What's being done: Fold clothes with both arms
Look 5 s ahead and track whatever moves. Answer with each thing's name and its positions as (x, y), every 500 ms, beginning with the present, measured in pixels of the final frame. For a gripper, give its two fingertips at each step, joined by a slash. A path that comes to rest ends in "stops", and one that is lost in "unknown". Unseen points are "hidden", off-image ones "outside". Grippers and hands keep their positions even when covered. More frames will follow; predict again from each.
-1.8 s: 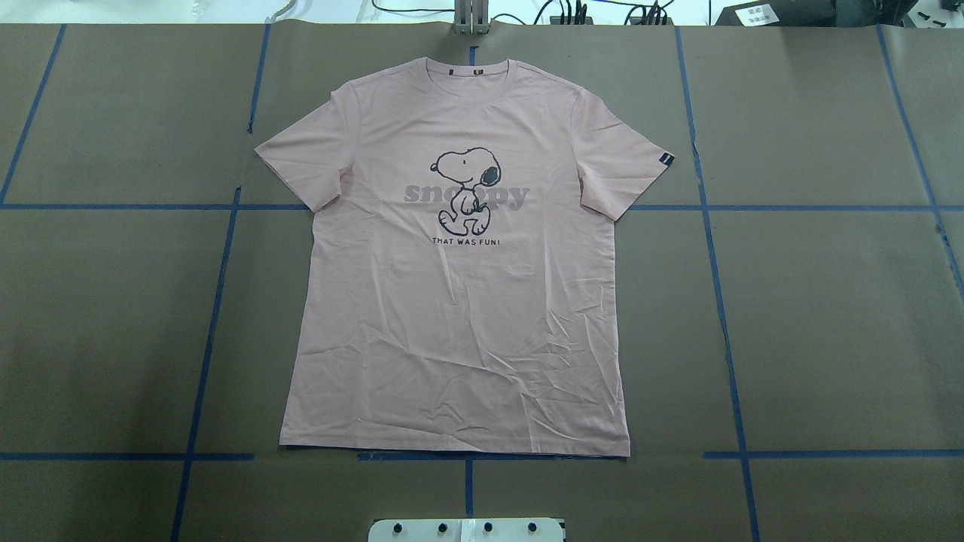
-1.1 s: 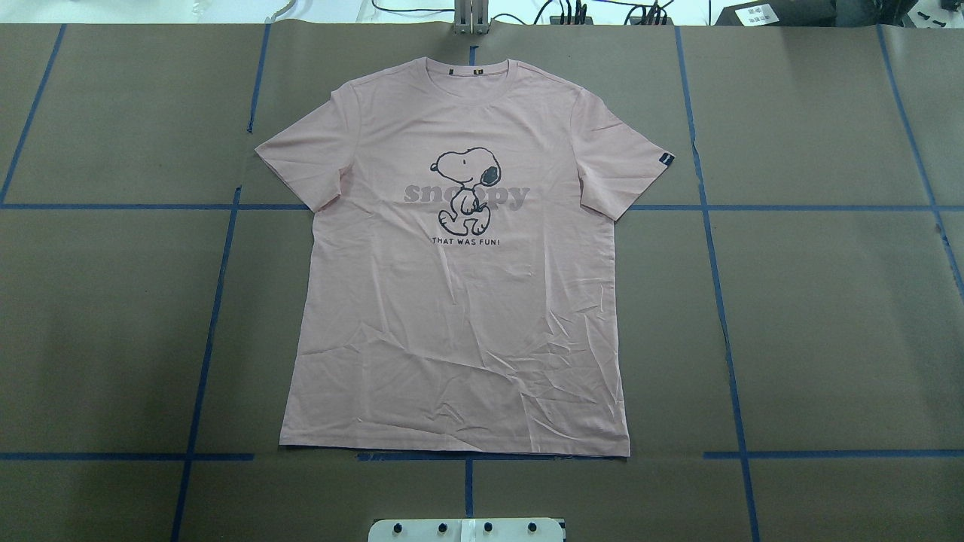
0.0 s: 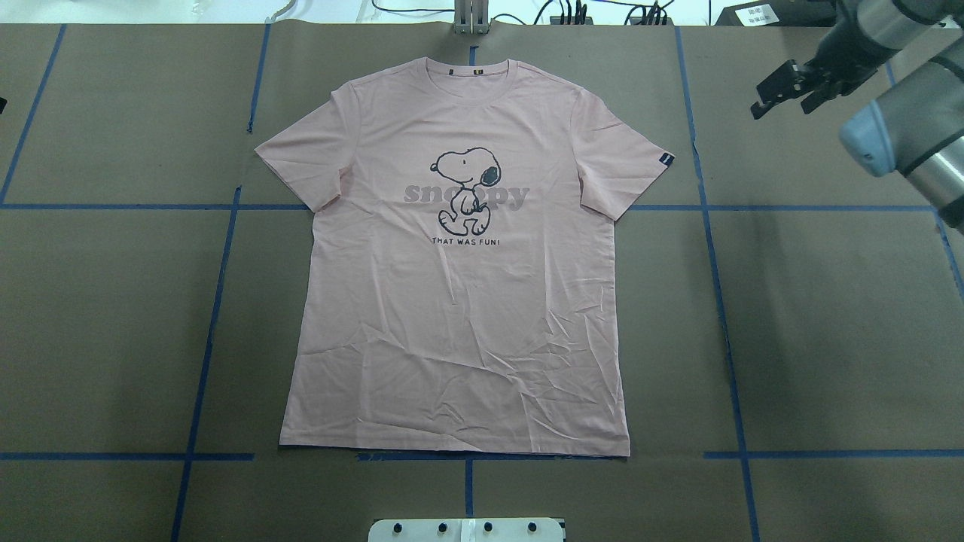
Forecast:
robot's left gripper: outside/(5, 109) outside/(25, 103) outside/(28, 100) outside/(29, 99) outside/(29, 100) outside/(29, 100) outside/(28, 101) outside/(28, 101) outside/(26, 100) outside/(29, 97) (66, 97)/(116, 105)
robot's right gripper: (747, 117)/(793, 112) (660, 134)/(706, 133) (643, 152)/(688, 149) (644, 165)/(685, 161) (644, 162)/(672, 159) (651, 154)/(653, 154) (632, 139)/(633, 139) (579, 131)/(580, 131) (531, 124)/(532, 124) (502, 126)/(532, 125) (526, 118)/(579, 125)

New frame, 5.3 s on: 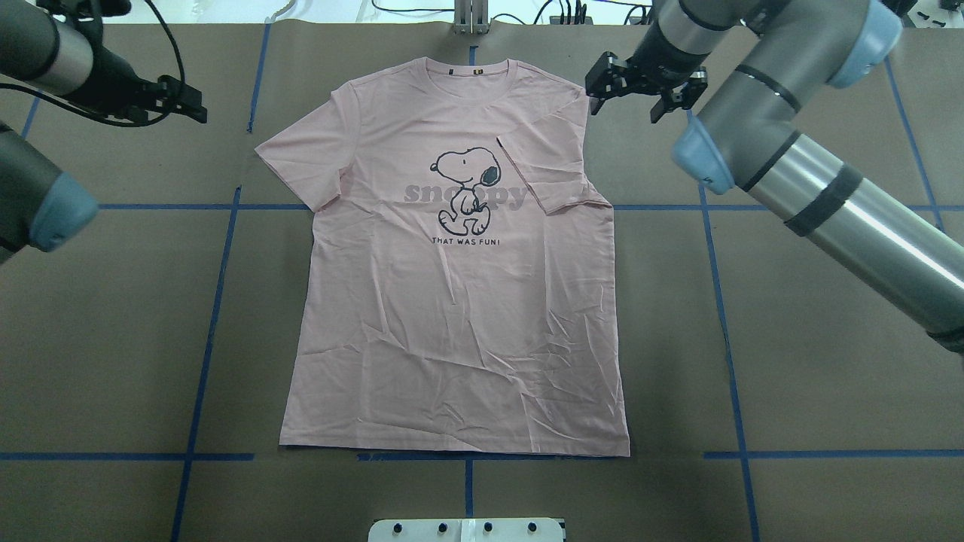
robot's left gripper: (151, 121)/(205, 119) (210, 131)/(259, 127) (235, 145)/(281, 143) (247, 150)/(282, 150) (265, 150)/(278, 150) (291, 141)/(292, 141) (366, 106)/(367, 106) (412, 117)/(415, 116) (397, 126)/(441, 115) (323, 178)/(379, 166) (259, 232)/(317, 222)
robot's right gripper: (596, 112)/(651, 119) (690, 116)/(743, 115) (701, 119)/(754, 117) (707, 125)/(760, 123) (708, 127)/(761, 124) (708, 127)/(761, 125) (707, 128)/(761, 125) (699, 130)/(752, 127) (696, 137)/(750, 135) (679, 210)/(736, 213) (647, 343)/(704, 352)

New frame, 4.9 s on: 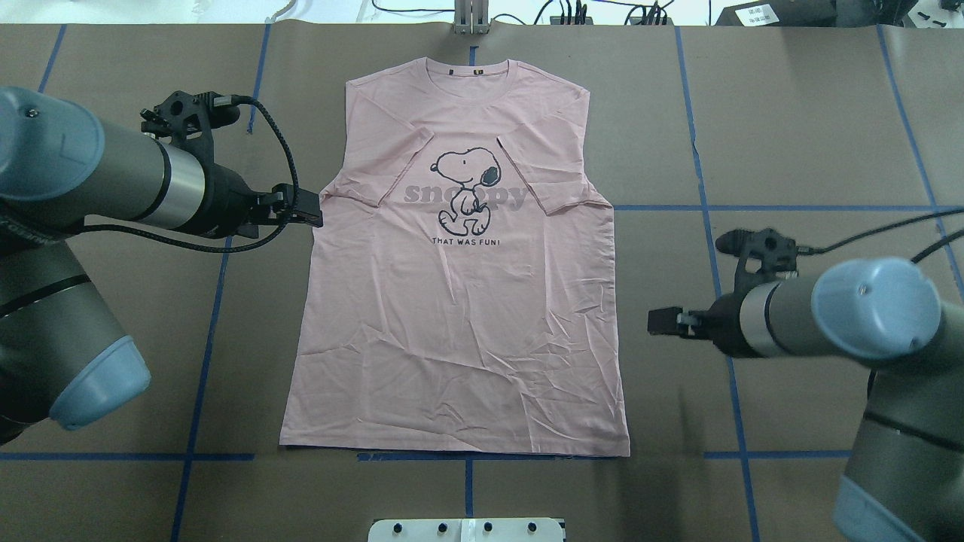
robot's left gripper: (262, 228)/(321, 218) (253, 238)/(312, 229) (254, 239)/(312, 230) (254, 240)/(313, 231) (255, 241)/(313, 231) (256, 240)/(314, 231) (257, 240)/(315, 231) (257, 241)/(315, 232) (258, 241)/(316, 232) (260, 249)/(318, 238) (270, 340)/(327, 316)
robot's right gripper: (653, 324)/(711, 332) (618, 423)/(677, 430) (588, 442)/(645, 447) (590, 442)/(646, 447) (594, 441)/(646, 446) (596, 434)/(648, 439) (592, 435)/(643, 440) (591, 437)/(638, 442) (610, 435)/(619, 436) (609, 430)/(610, 431) (605, 425)/(606, 425)

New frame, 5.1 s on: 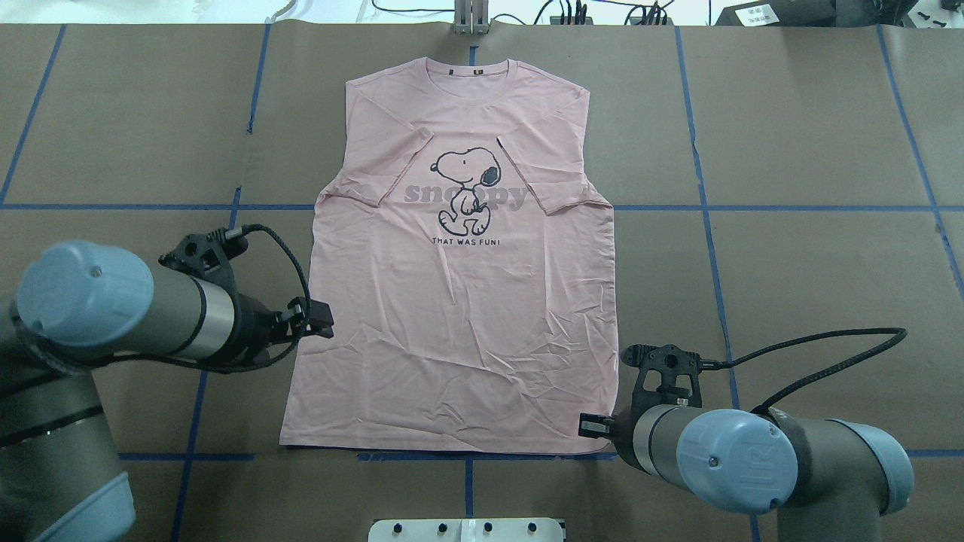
pink Snoopy T-shirt: (462, 271) (462, 271) (462, 271) (462, 271) (462, 271) (462, 271) (462, 271) (464, 293) (467, 330) (469, 310) (470, 259)
robot's left gripper: (272, 354)/(329, 329) (281, 431)/(335, 400) (268, 453)/(323, 423) (266, 452)/(320, 424) (267, 445)/(316, 419) (282, 437)/(306, 424) (296, 429)/(297, 428) (297, 436)/(299, 435) (281, 491)/(283, 490) (295, 449)/(296, 448) (286, 297)/(288, 297)
robot's right gripper: (604, 424)/(605, 424) (603, 422)/(604, 422) (603, 421)/(604, 421) (602, 420)/(603, 421) (601, 420)/(602, 420) (602, 419)/(603, 419) (604, 418)/(605, 419) (616, 443)/(617, 443) (646, 503)/(648, 503) (634, 421)/(635, 421) (637, 268)/(638, 268)

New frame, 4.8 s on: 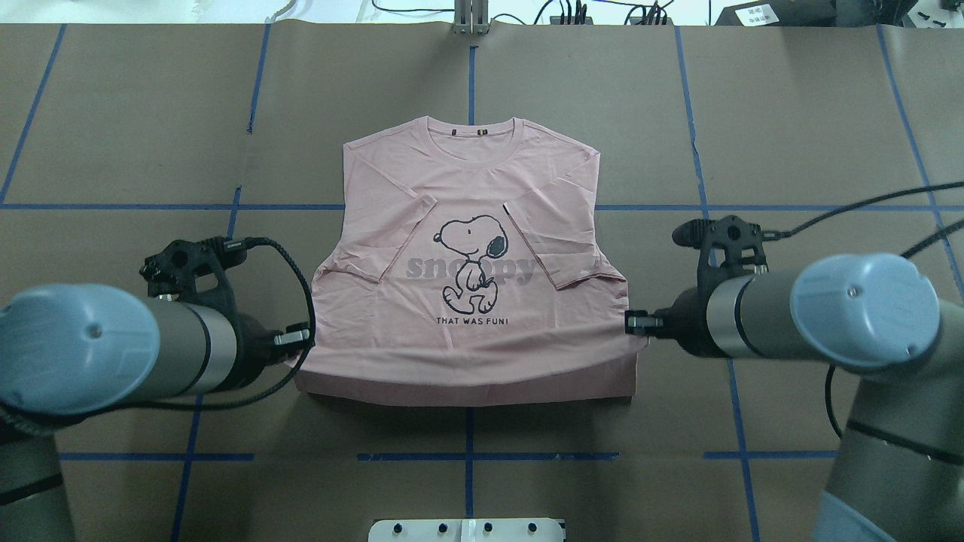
pink Snoopy T-shirt: (470, 271) (470, 245) (468, 230) (468, 223) stops
robot's left gripper: (290, 353)/(292, 353) (292, 237)/(293, 236) (301, 166)/(302, 165) (307, 145)/(308, 144) (317, 140)/(318, 139) (306, 141)/(334, 133) (301, 134)/(352, 119) (307, 130)/(360, 112) (316, 136)/(369, 115) stops
robot's right gripper: (637, 329)/(638, 329) (632, 211)/(634, 211) (614, 152)/(615, 152) (604, 125)/(605, 125) (596, 117)/(597, 118) (589, 123)/(614, 124) (607, 162)/(658, 165) (603, 231)/(657, 239) (596, 261)/(649, 269) (591, 279)/(643, 286) (600, 285)/(638, 289)

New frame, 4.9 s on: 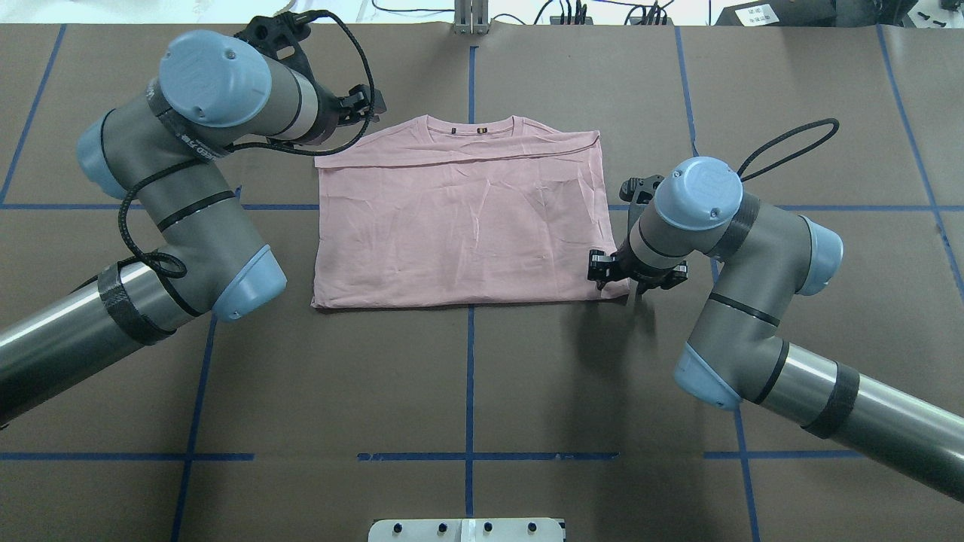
pink Snoopy T-shirt: (468, 218) (471, 221) (477, 229) (513, 283) (548, 338) (562, 358) (562, 358) (562, 358) (562, 358) (560, 355) (542, 341)
robot's left gripper: (320, 137)/(374, 117) (320, 137)/(374, 117) (321, 136)/(374, 116) (323, 135)/(376, 114) (326, 143)/(380, 123) (335, 216)/(390, 194) (359, 338)/(409, 309) (363, 357)/(411, 330) (368, 350)/(403, 330) (382, 328)/(384, 327) (370, 273)/(371, 272)
robot's right gripper: (597, 284)/(641, 289) (610, 289)/(622, 290) (623, 296)/(625, 297) (657, 416)/(659, 417) (639, 522)/(653, 523) (605, 469)/(665, 481) (609, 363)/(669, 384) (613, 339)/(672, 362) stops

